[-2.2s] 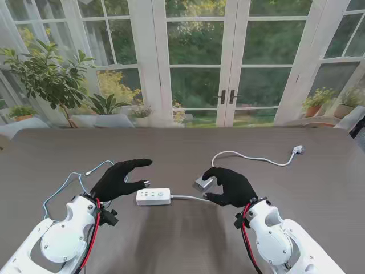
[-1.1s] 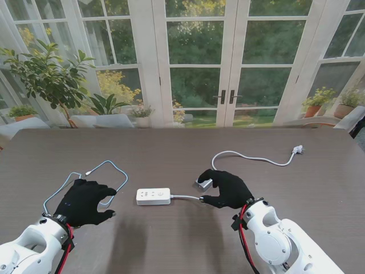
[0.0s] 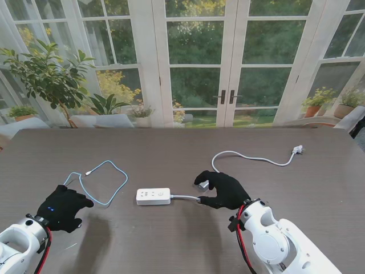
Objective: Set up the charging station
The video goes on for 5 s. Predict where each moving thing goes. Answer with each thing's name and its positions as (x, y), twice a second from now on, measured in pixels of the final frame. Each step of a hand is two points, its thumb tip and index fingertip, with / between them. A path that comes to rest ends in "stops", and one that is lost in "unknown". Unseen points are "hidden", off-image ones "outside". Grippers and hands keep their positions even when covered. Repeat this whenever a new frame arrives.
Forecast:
light blue USB cable: (84, 192) (84, 192) (84, 192) (84, 192) (84, 192) (84, 192) (84, 192) (84, 192) (85, 192) (87, 191) (95, 189)
left hand: (80, 223)/(92, 204) (79, 225)/(90, 207) (71, 229)/(83, 212) (63, 233)/(77, 216) (61, 234)/(74, 217) (63, 232)/(74, 216) (66, 230)/(74, 215) (69, 229)/(74, 216) (72, 228)/(75, 216) (76, 228)/(78, 217) (85, 224)/(87, 214)

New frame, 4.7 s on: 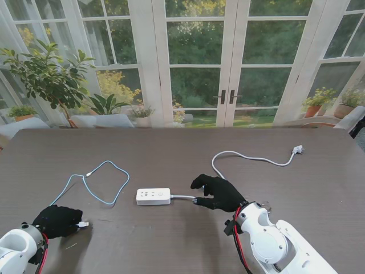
light blue USB cable: (88, 191) (100, 187) (111, 180) (114, 178) (114, 178) (115, 179) (116, 180) (119, 179) stops
left hand: (78, 228)/(80, 217) (90, 221)/(92, 212) (108, 213)/(109, 205) (116, 211)/(115, 203) (120, 212)/(119, 203) (122, 214)/(122, 206) (125, 216)/(126, 208) (129, 215)/(130, 207) (131, 215)/(133, 207) stops
right hand: (194, 200)/(192, 187) (194, 200)/(192, 187) (193, 200)/(192, 187) (194, 200)/(192, 186) (194, 199)/(192, 186) (193, 192)/(190, 178) (197, 186)/(191, 174) (203, 186)/(193, 173) (205, 186)/(194, 174) (206, 187)/(196, 174) (205, 188)/(198, 174)

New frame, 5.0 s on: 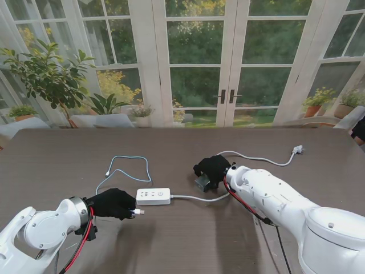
light blue USB cable: (120, 179) (120, 180) (120, 180) (120, 179) (127, 173) (133, 167) stops
gray charger adapter: (203, 182) (201, 182) (200, 181) (193, 175) (185, 175) (178, 178) (170, 182) (167, 184) stops
left hand: (133, 216)/(134, 208) (133, 216)/(135, 208) (133, 217)/(134, 209) (133, 215)/(135, 207) (138, 204)/(138, 196) (142, 199)/(143, 191) (147, 195)/(147, 187) (150, 193)/(149, 185) stops
right hand: (205, 188)/(198, 174) (200, 190)/(196, 175) (198, 189)/(195, 174) (193, 182)/(188, 167) (185, 182)/(181, 167) (178, 185)/(174, 169) (171, 189)/(167, 173) (168, 192)/(164, 175) stops

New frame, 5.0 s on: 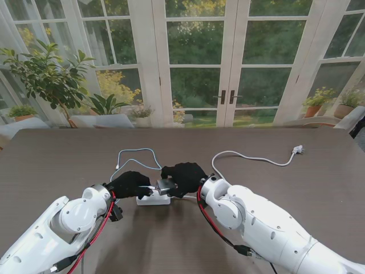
left hand: (152, 192)/(149, 185) (153, 190)/(151, 182) (152, 190)/(151, 182) (154, 189)/(153, 182) (157, 194)/(155, 183) (155, 185)/(152, 178) (154, 192)/(152, 183) (152, 200)/(150, 189) (149, 206)/(147, 195) (146, 212)/(145, 200) (146, 206)/(144, 196)

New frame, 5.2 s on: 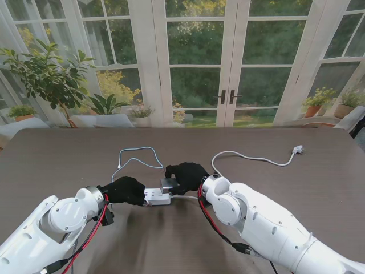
light blue USB cable: (134, 170) (135, 164) (137, 162) stops
left hand: (145, 203)/(144, 194) (148, 191)/(145, 184) (152, 188)/(149, 182) (153, 186)/(149, 180) (154, 185)/(150, 180) (155, 184)/(151, 179) (156, 183)/(152, 179) (156, 182)/(152, 178) (157, 181)/(153, 178) stops

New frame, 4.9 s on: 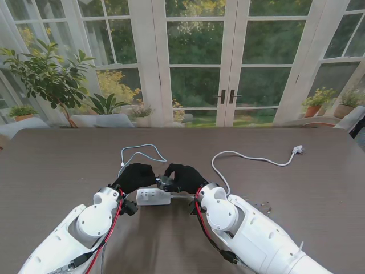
gray charger adapter: (165, 182) (163, 181) (161, 180) (160, 177) (160, 176) (158, 175) (155, 176) (155, 179) stops
left hand: (158, 180)/(155, 178) (158, 173)/(152, 180) (161, 170)/(147, 182) (158, 168)/(142, 183) (155, 167)/(138, 184) (155, 166)/(140, 180) (155, 164)/(141, 178) (156, 165)/(142, 178) (158, 166)/(143, 178) stops
right hand: (164, 189)/(167, 174) (163, 188)/(165, 173) (160, 186)/(163, 171) (158, 182)/(162, 167) (159, 181)/(162, 167) (159, 181)/(163, 167) (156, 183)/(159, 169) (157, 186)/(158, 171) (158, 187)/(159, 170) (158, 187)/(157, 168) (156, 186)/(157, 167)

